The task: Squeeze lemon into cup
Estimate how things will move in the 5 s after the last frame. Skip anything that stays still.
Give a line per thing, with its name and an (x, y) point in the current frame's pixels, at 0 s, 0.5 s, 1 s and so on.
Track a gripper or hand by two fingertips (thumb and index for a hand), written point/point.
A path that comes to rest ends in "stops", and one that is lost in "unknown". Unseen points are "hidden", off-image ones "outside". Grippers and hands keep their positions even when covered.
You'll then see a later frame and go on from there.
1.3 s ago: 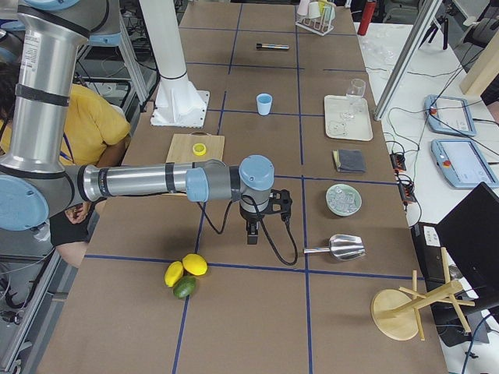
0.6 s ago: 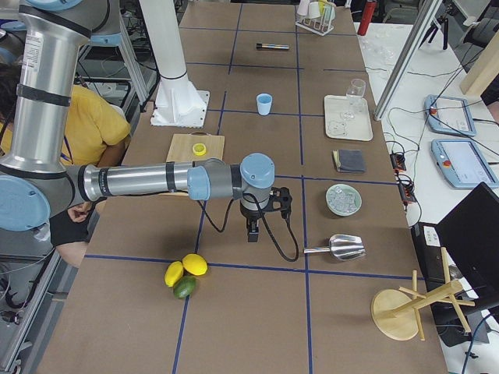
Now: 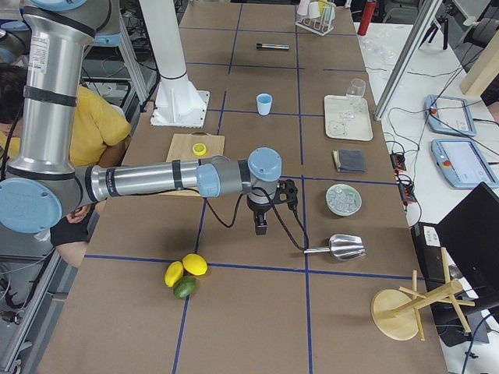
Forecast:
hand on the right: (78, 210)/(80, 216) outside outside outside (69, 204)/(72, 210) (73, 205)/(76, 211) (72, 204)/(75, 211) (68, 202)/(71, 210) (64, 200)/(68, 208) (70, 203)/(73, 210) (76, 206)/(79, 213)
robot's right gripper: (256, 206)/(259, 230) (255, 188)/(260, 211) (238, 151)/(239, 171) (209, 130)/(208, 147) (198, 133)/(197, 149) (199, 137)/(197, 152) (199, 139)/(198, 154) (200, 141)/(199, 155) (200, 143)/(199, 157) (201, 145)/(200, 155) (204, 146)/(203, 152)

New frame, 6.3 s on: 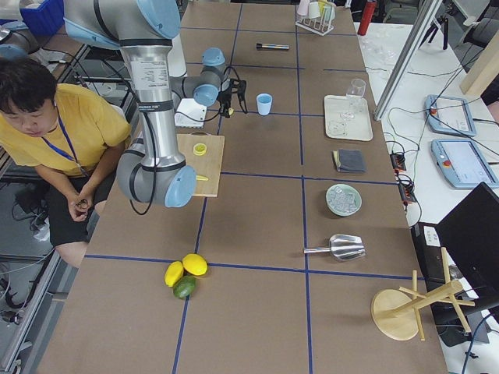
yellow lemon slice: (229, 111) (241, 104) (253, 97) (264, 91) (265, 93) hidden hidden hidden hidden hidden hidden
robot's left gripper: outside outside outside outside outside outside outside (284, 1)/(280, 6) (285, 20)/(283, 27) (282, 37)/(281, 44) (282, 43)/(281, 50)
robot's right gripper: (229, 110)/(228, 116) (250, 92)/(249, 98) (261, 91)/(259, 97) (263, 91)/(261, 98) (264, 92)/(262, 100) (264, 91)/(262, 101) (265, 89)/(262, 101) (265, 87)/(261, 102) (263, 93)/(259, 109) (263, 98)/(259, 113) (263, 97)/(258, 113)

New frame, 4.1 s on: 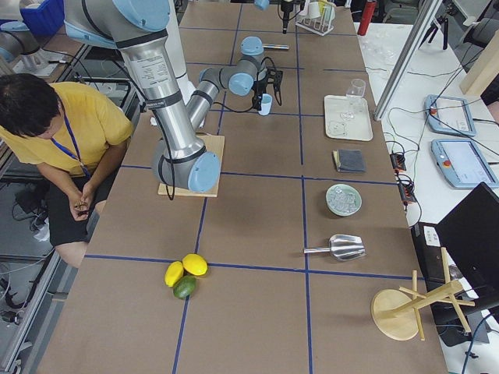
metal muddler with black tip: (273, 47) (273, 47) (273, 47) (273, 46) (278, 41) (280, 45) (282, 51) (282, 61) (281, 66) hidden hidden
hand on the left: (84, 208)/(86, 217) (84, 207)/(86, 217) (84, 206)/(87, 216) (84, 205)/(87, 215) (84, 206)/(87, 215) (81, 207)/(83, 216) (77, 207)/(79, 216) (75, 203)/(76, 211) (72, 205)/(71, 212) stops
robot's left gripper: (285, 25)/(284, 32) (282, 40)/(281, 47) (282, 44)/(281, 50) (282, 46)/(281, 48) (287, 41)/(285, 43) (289, 47)/(287, 49) (292, 48)/(290, 49) (288, 61)/(286, 63) (289, 62)/(286, 65) (284, 67)/(282, 70) (281, 75)/(279, 77)
robot's right gripper: (263, 94)/(259, 110) (263, 98)/(259, 113) (263, 97)/(258, 112) (263, 96)/(258, 112) (266, 96)/(261, 111) (270, 98)/(265, 114) (275, 107)/(269, 122) (277, 112)/(270, 128) stops

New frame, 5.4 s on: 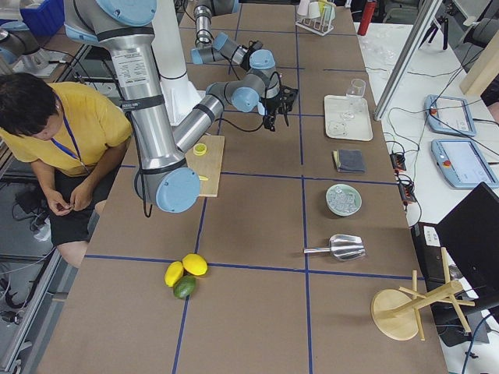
metal muddler with black tip: hidden hidden hidden hidden (277, 65) (283, 65) (285, 62) (280, 55) (275, 48) (272, 45) (271, 46)
hand on the left: (69, 206)/(69, 212) (75, 202)/(75, 209) (80, 200)/(80, 207) (78, 204)/(80, 211) (76, 207)/(80, 214) (75, 207)/(79, 215) (74, 208)/(78, 216) (73, 212)/(76, 220) (72, 216)/(74, 224) (66, 218)/(67, 226) (53, 217)/(54, 226)
hand on the right: (71, 205)/(73, 210) (74, 202)/(76, 209) (76, 201)/(79, 209) (76, 203)/(79, 211) (76, 206)/(79, 213) (73, 204)/(77, 211) (70, 202)/(74, 209) (65, 199)/(69, 206) (60, 196)/(64, 204) (53, 198)/(57, 206) (45, 207)/(47, 213)
robot's left gripper: (278, 81)/(276, 84) (277, 84)/(275, 87) (277, 85)/(275, 88) (277, 78)/(275, 82) (284, 62)/(280, 65) (291, 56)/(288, 59) (295, 59)/(292, 61) (288, 50)/(286, 52) (284, 47)/(282, 49) (278, 43)/(277, 45) (276, 43)/(276, 46)

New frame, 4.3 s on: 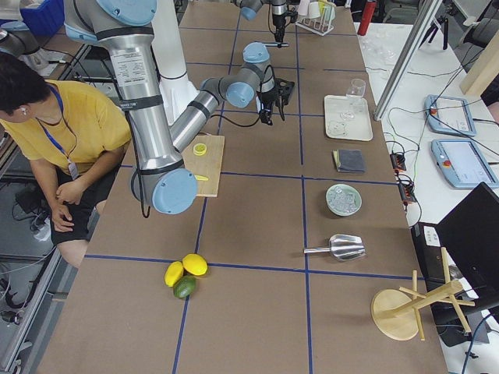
hand on the left: (71, 218)/(73, 227) (58, 217)/(60, 226) (46, 217)/(47, 226) (36, 215)/(37, 224) (42, 212)/(42, 219) (46, 214)/(44, 222) (50, 217)/(47, 224) outside outside outside outside
hand on the right: (57, 195)/(61, 203) (49, 203)/(51, 210) (41, 212)/(41, 218) (35, 218)/(34, 224) (43, 214)/(43, 223) (47, 216)/(47, 224) (51, 218)/(50, 224) outside outside outside outside
robot's left gripper: (281, 45)/(280, 47) (276, 42)/(275, 45) (277, 44)/(277, 47) (278, 45)/(277, 48) (278, 45)/(277, 49) (279, 40)/(277, 48) (289, 26)/(286, 34) (293, 6)/(288, 13) outside outside outside
robot's right gripper: (278, 107)/(270, 124) (277, 107)/(270, 124) (277, 106)/(270, 123) (277, 106)/(270, 122) (277, 104)/(270, 121) (277, 104)/(270, 121) (275, 113)/(268, 129) (280, 140)/(277, 158) (275, 179)/(279, 200) (263, 209)/(270, 233) (261, 215)/(269, 239)

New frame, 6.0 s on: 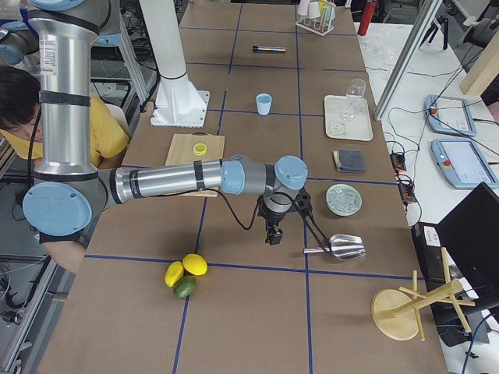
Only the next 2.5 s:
robot's right gripper: (260, 216)/(268, 240) (260, 216)/(268, 240) (258, 219)/(265, 243) (253, 229)/(258, 254) (257, 232)/(260, 259) (266, 236)/(267, 263)

